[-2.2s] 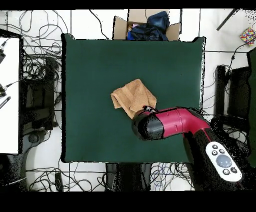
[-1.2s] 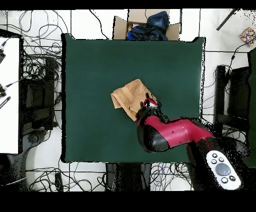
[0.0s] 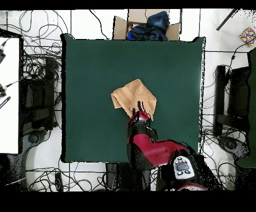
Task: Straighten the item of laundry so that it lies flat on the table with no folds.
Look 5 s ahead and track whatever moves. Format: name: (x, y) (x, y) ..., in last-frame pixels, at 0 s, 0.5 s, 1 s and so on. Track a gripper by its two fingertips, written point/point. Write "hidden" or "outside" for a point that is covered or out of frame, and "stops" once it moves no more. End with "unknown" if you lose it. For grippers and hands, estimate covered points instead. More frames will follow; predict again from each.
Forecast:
gripper: (134, 109)/(138, 104) (137, 111)/(141, 107) (136, 119)/(139, 115) (136, 120)/(139, 116) (136, 120)/(139, 116) (137, 120)/(139, 116) (143, 118)/(146, 115) (144, 116)/(148, 113) (149, 113)/(153, 110) (151, 113)/(155, 110) (149, 116)/(153, 113)

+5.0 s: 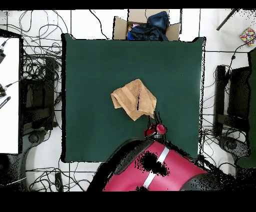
gripper: (149, 116)/(153, 113) (149, 118)/(153, 115) (148, 118)/(152, 115) (148, 117)/(152, 114) (147, 116)/(151, 112) (146, 114)/(149, 110) (145, 113)/(149, 110) (146, 113)/(149, 109) (146, 112)/(149, 108) (145, 110)/(149, 106) (147, 106)/(147, 106)

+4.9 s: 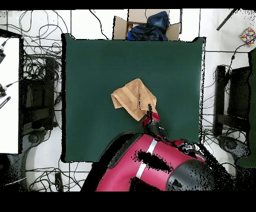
tan towel: (136, 99) (136, 98) (137, 99) (138, 102) (140, 107) (140, 109) (140, 112) (141, 116) (146, 116) (143, 117) (142, 116)
gripper: (147, 106)/(147, 106) (146, 105)/(146, 105) (150, 106)/(150, 106) (154, 115)/(154, 115) (154, 119)/(154, 119) (154, 120)/(154, 120) (155, 122)/(155, 122) (158, 123)/(158, 123) (160, 124)/(160, 124) (153, 127)/(153, 127) (152, 129)/(152, 129)

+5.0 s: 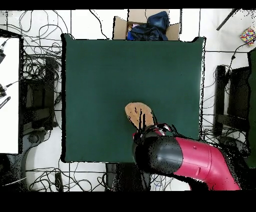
tan towel: (141, 117) (148, 102) (145, 88) (149, 83) (149, 82) (154, 89) (153, 98) (151, 102) (146, 104) (143, 107) (142, 110)
gripper: (152, 130)/(152, 130) (155, 118)/(155, 118) (155, 99)/(155, 99) (158, 92)/(158, 92) (159, 86)/(159, 86) (160, 98)/(160, 98) (158, 109)/(158, 109) (156, 114)/(156, 114) (148, 123)/(148, 123) (141, 129)/(141, 129) (136, 130)/(136, 130)

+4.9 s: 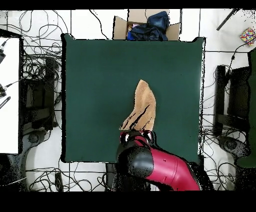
tan towel: (142, 110) (142, 111) (137, 114) (138, 114) (139, 115) (139, 118) stops
gripper: (136, 129)/(136, 129) (129, 133)/(129, 133) (127, 139)/(127, 139) (130, 140)/(130, 140) (122, 142)/(129, 143) (115, 146)/(123, 147) (117, 144)/(125, 146) (124, 137)/(132, 140) (129, 128)/(136, 131) (130, 128)/(137, 131) (129, 126)/(136, 129)

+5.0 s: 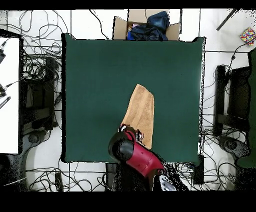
gripper: (130, 126)/(136, 129) (125, 127)/(131, 131) (119, 130)/(125, 134) (118, 131)/(124, 136) (116, 132)/(121, 136) (113, 131)/(118, 135) (113, 128)/(117, 134) (114, 128)/(118, 134) (120, 128)/(123, 134) (125, 129)/(128, 135) (126, 129)/(130, 135)

